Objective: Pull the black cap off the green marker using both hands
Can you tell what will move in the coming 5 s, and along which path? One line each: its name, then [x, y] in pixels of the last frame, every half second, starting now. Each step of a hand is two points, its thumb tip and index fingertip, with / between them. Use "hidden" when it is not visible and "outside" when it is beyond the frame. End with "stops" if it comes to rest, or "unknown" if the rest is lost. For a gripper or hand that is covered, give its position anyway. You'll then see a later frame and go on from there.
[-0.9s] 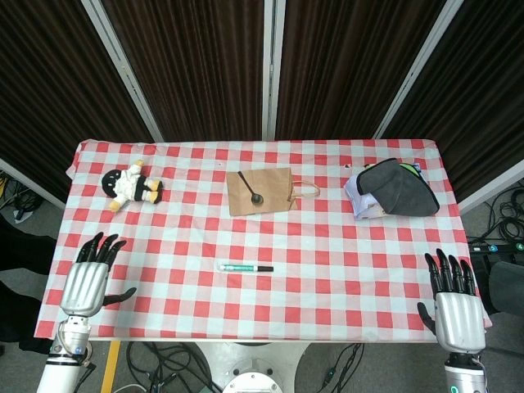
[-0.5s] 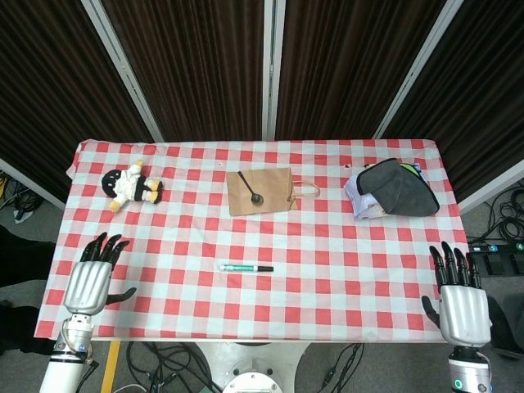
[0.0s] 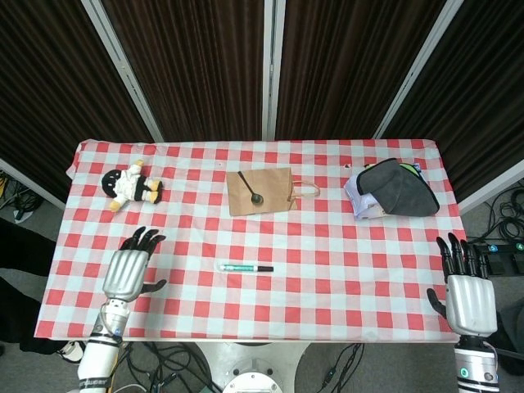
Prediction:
green marker: [241, 268] [241, 268] [241, 268] [241, 268] [241, 268] [241, 267] [242, 266] [247, 263] [260, 260] [267, 252] [268, 248]
black marker cap: [265, 269] [265, 269] [265, 269] [265, 269] [265, 268] [265, 268] [267, 266] [272, 262] [286, 259] [294, 252] [296, 246]
left robot hand: [165, 281]/[165, 237] [226, 278]/[231, 246] [236, 275]/[242, 248] [230, 273]/[235, 258] [232, 273]/[236, 261] [230, 271]/[233, 261] [231, 271]/[235, 261] [236, 269]/[239, 259] [250, 267]/[253, 255] [258, 259]/[261, 248] [260, 254]/[263, 243]
right robot hand: [429, 289]/[438, 237] [423, 285]/[430, 233] [421, 284]/[426, 233] [421, 287]/[427, 235] [420, 287]/[426, 236] [423, 287]/[428, 236] [421, 287]/[427, 235] [410, 283]/[413, 235] [367, 262]/[358, 231] [322, 250]/[310, 228] [300, 249]/[290, 233]

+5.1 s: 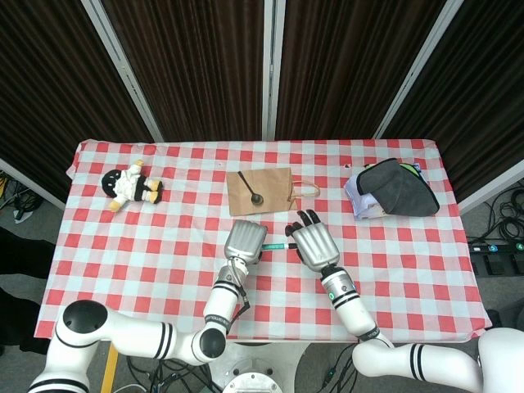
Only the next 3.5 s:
green marker: [269, 247] [267, 247] [267, 248] [263, 248] [252, 250] [246, 253] stops
black marker cap: [296, 246] [295, 247] [295, 247] [300, 246] [320, 249] [334, 253] stops
left robot hand: [260, 254]/[263, 242] [259, 254]/[261, 243] [258, 255]/[261, 243] [254, 255]/[256, 244] [242, 257]/[243, 246] [234, 261]/[237, 247] [225, 260]/[230, 232] [192, 253]/[197, 218]
right robot hand: [297, 250]/[287, 234] [294, 251]/[285, 241] [293, 251]/[287, 243] [298, 250]/[292, 242] [318, 253]/[313, 245] [333, 259]/[327, 247] [342, 266]/[332, 237] [382, 272]/[377, 235]

